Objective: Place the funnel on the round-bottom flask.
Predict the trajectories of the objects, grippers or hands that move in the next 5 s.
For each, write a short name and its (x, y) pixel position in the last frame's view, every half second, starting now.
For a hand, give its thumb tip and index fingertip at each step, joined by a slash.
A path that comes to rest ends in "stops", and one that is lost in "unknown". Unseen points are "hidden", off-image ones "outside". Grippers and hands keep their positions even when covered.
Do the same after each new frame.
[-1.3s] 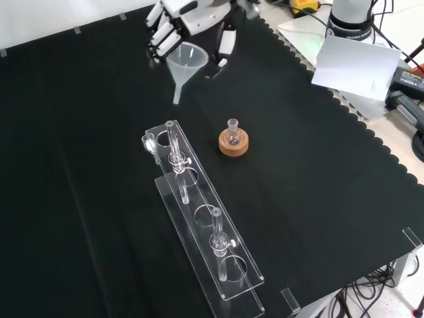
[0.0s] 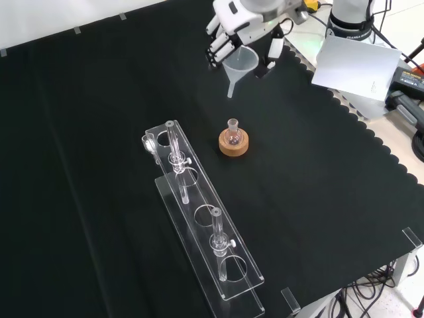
translucent plastic funnel: (238, 66) (243, 79) (243, 86) (242, 91) (236, 97) (232, 100) (232, 103) (233, 106) (235, 108) stops
white five-fingered robot hand: (259, 74)/(213, 68) (262, 86)/(218, 80) (262, 92)/(218, 88) (261, 97)/(217, 94) (254, 103)/(212, 100) (250, 106)/(208, 103) (250, 109)/(208, 107) (252, 112)/(210, 110) (254, 113)/(212, 112) stops

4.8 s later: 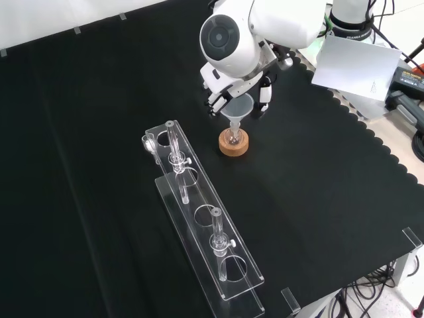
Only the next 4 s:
white five-fingered robot hand: (256, 116)/(213, 115) (254, 116)/(212, 115) (254, 116)/(212, 115) (256, 117)/(213, 117) (256, 116)/(213, 117) (257, 115)/(212, 116) (259, 115)/(208, 117) (261, 112)/(203, 112) (261, 106)/(201, 105)

